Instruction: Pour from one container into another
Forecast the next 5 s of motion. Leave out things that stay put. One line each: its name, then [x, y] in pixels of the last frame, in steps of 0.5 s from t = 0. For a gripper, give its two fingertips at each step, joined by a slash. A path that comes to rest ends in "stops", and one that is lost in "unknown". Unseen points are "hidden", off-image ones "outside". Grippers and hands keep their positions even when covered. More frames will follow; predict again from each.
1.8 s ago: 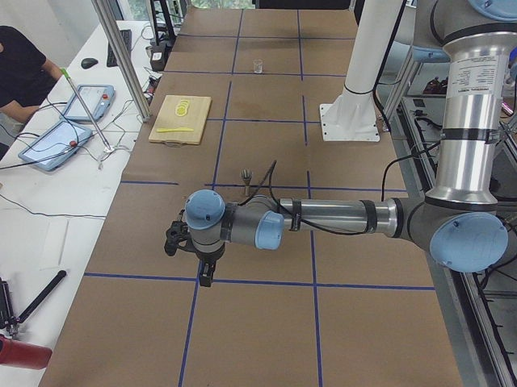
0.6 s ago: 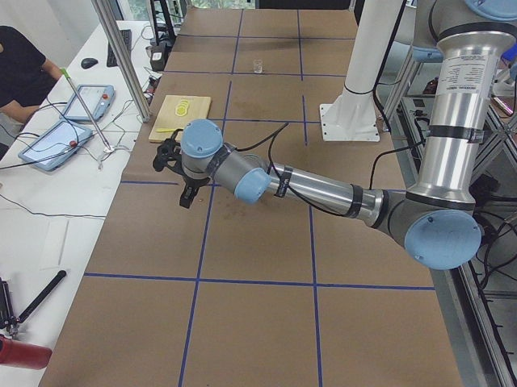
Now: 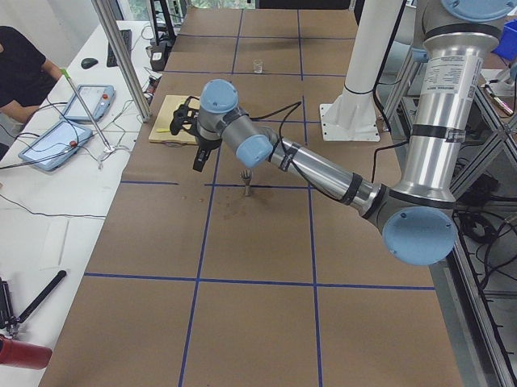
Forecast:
robot's left gripper: [210, 157]/[218, 135] [249, 144]/[251, 127] [278, 159]/[275, 143] [285, 170]/[279, 154] [276, 181]/[271, 165] [271, 186]/[267, 170] [265, 192]/[260, 177] [259, 194]/[254, 178] [252, 194]/[247, 179] [246, 193]/[242, 178] [243, 189]/[240, 176]
robot's right gripper: [250, 5]/outside [249, 4]/outside [250, 2]/outside [257, 8]/[259, 2] [262, 19]/[264, 13] [264, 26]/[266, 20] [266, 35]/[267, 28] [267, 37]/[269, 30] stops

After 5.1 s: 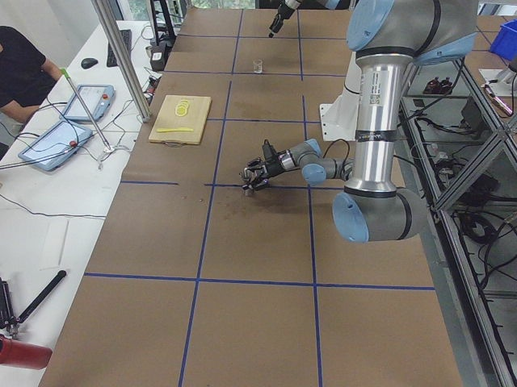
steel jigger: [246, 182] [246, 182] [246, 182] [246, 177] [245, 165] [243, 156] [241, 149] stops
robot's left gripper: [243, 189]/[240, 176] [243, 190]/[240, 179] [242, 190]/[240, 182] [241, 185]/[240, 181] [240, 169]/[240, 165] [237, 158]/[237, 155] stops
robot's right gripper: [270, 38]/[271, 31] [270, 39]/[271, 32] [270, 39]/[271, 32] [270, 40]/[271, 33] [271, 44]/[271, 36] [267, 50]/[267, 42] [260, 60]/[261, 52] [258, 67]/[259, 58] [257, 71]/[258, 62] stops

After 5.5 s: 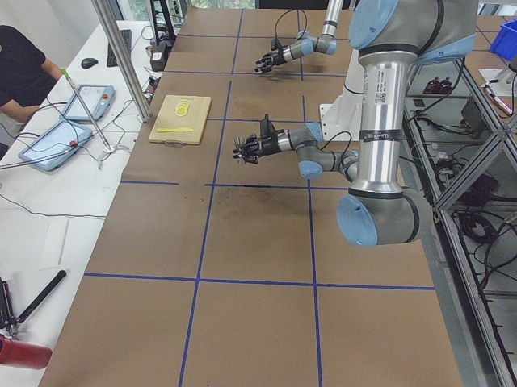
steel jigger: [239, 150] [240, 142] [242, 131] [248, 115] [251, 106] [253, 97] [254, 95] [254, 92] stops
small clear glass cup: [258, 66] [257, 62] [255, 59] [253, 59] [252, 60] [251, 62] stops
robot's left gripper: [233, 156]/[233, 152] [233, 154]/[234, 151] [235, 134]/[236, 130] [244, 121]/[245, 118] [252, 110]/[254, 107] [252, 102]/[255, 100] [252, 98]/[255, 96] [251, 96]/[254, 94] stops
robot's right gripper: [255, 70]/[255, 65] [253, 65]/[254, 60] [252, 62]/[251, 55] [250, 64]/[247, 56] [248, 68]/[244, 61] [249, 69]/[245, 61] [251, 68]/[246, 60] [249, 68]/[244, 60] stops

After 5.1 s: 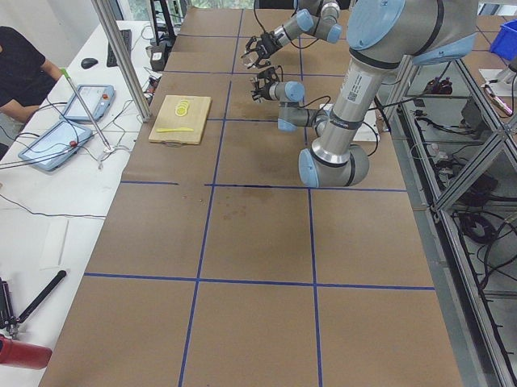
robot's right gripper: [246, 68]/[241, 59] [246, 68]/[240, 59] [245, 68]/[240, 58] [244, 66]/[239, 56] [244, 64]/[239, 55] [245, 63]/[241, 54] [245, 61]/[241, 53] [246, 62]/[242, 53] [246, 61]/[241, 51] stops

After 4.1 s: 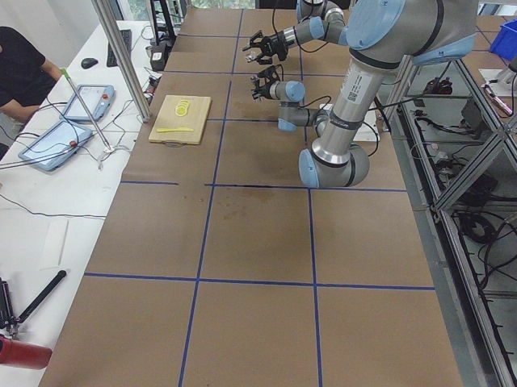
steel jigger: [256, 90] [253, 90] [249, 91] [241, 98] [228, 113] [222, 134] [218, 156] [219, 174] [235, 177] [248, 179] [252, 179]
robot's left gripper: [253, 92]/[256, 90] [253, 92]/[256, 90] [249, 92]/[252, 90] [239, 96]/[242, 94] [225, 117]/[228, 115] [209, 148]/[212, 145] [204, 170]/[206, 167] [215, 180]/[216, 176] [234, 182]/[235, 179] [241, 184]/[242, 180] [245, 184]/[246, 180]

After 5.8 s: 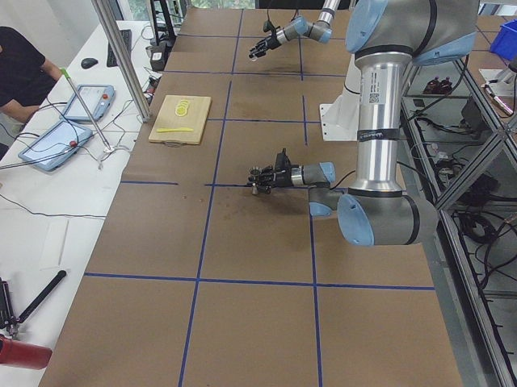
small clear glass cup: [253, 56] [253, 56] [253, 56] [253, 56] [253, 56] [254, 58] [257, 61] [259, 64] stops
robot's left gripper: [248, 184]/[249, 180] [248, 186]/[251, 178] [250, 187]/[254, 174] [255, 188]/[261, 172] [260, 193]/[267, 177] [269, 190]/[277, 174] [275, 187]/[284, 170] [279, 184]/[289, 167] [284, 181]/[293, 164] stops
robot's right gripper: [249, 58]/[250, 53] [249, 58]/[250, 53] [249, 57]/[250, 53] [249, 58]/[250, 53] [249, 58]/[250, 53] [250, 59]/[252, 55] [254, 64]/[255, 60] [256, 66]/[257, 62] stops

